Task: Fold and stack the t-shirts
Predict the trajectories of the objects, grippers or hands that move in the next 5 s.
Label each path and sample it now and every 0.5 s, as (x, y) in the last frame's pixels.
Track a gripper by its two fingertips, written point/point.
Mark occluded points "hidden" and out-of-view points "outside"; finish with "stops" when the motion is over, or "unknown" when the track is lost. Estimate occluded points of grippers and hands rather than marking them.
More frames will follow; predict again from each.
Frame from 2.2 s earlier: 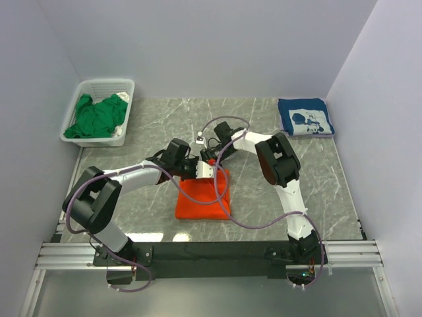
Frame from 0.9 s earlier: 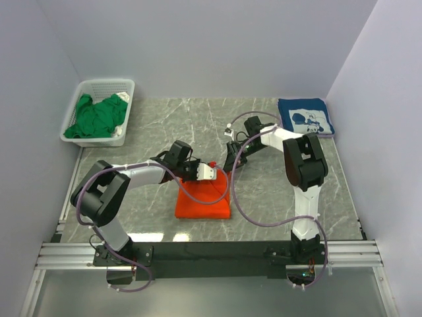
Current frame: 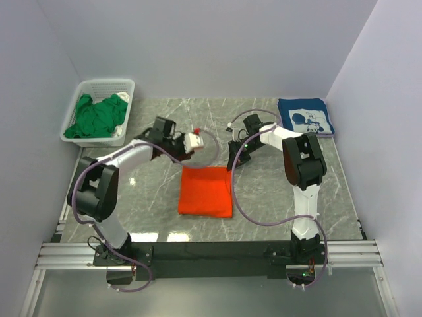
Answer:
orange folded t-shirt: (206, 191) (206, 190) (207, 188) (205, 182) (205, 174) (207, 171) (207, 170) (205, 168) stops
robot's left gripper: (189, 153)/(191, 159) (187, 162)/(191, 168) (188, 168)/(188, 169) (185, 159)/(185, 159) (183, 149)/(186, 151) (186, 144)/(190, 143) (192, 159)/(194, 157) (199, 165)/(202, 164) (187, 173)/(190, 171) (196, 187)/(199, 186) (183, 180)/(186, 178)
robot's right gripper: (228, 169)/(228, 169) (228, 168)/(228, 168) (228, 167)/(228, 167) (226, 163)/(226, 163) (224, 148)/(228, 147) (215, 143)/(219, 142) (214, 154)/(218, 155) (207, 165)/(211, 165) (215, 174)/(219, 176) (206, 186)/(209, 187) (218, 182)/(222, 183)

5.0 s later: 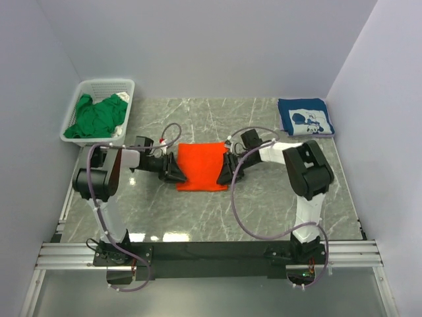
orange folded t-shirt: (202, 167) (202, 167) (202, 167) (203, 166) (205, 165) (206, 166) (212, 163) (239, 144) (266, 122) (278, 109) (284, 104)
robot's left gripper: (184, 181)/(187, 179) (209, 172)/(212, 181) (217, 187)/(217, 196) (221, 183)/(221, 183) (227, 176)/(227, 176) (231, 174)/(231, 174) (228, 169)/(230, 173) (192, 143)/(205, 157) (181, 151)/(196, 165) stops
robot's right gripper: (217, 183)/(221, 184) (234, 168)/(240, 170) (235, 168)/(243, 173) (234, 168)/(242, 175) (230, 158)/(236, 170) (220, 157)/(225, 166) (223, 159)/(223, 159) (247, 132)/(248, 132) (274, 108)/(274, 108) (283, 93)/(284, 93) (287, 89)/(288, 89)

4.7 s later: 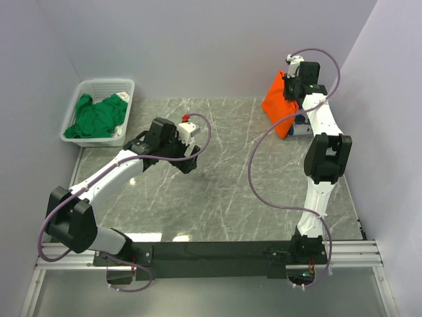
orange folded t-shirt: (280, 106) (286, 102) (292, 99) (299, 108) (304, 113) (306, 114) stops
robot's left gripper: (180, 153)/(196, 166) (180, 153)/(196, 166) (181, 154)/(196, 167) (182, 155)/(197, 167) (184, 155)/(199, 167) (183, 155)/(198, 167) (178, 150)/(194, 161) (175, 147)/(191, 157) (177, 143)/(193, 152) (176, 145)/(192, 154) (169, 143)/(186, 150)
robot's right gripper: (285, 93)/(285, 93) (291, 86)/(291, 86) (299, 86)/(299, 86) (311, 96)/(311, 96) (319, 105)/(319, 105) (322, 109)/(331, 108) (327, 88)/(330, 88) (317, 107)/(317, 107) (327, 110)/(327, 110) (336, 112)/(336, 112) (333, 130)/(333, 130)

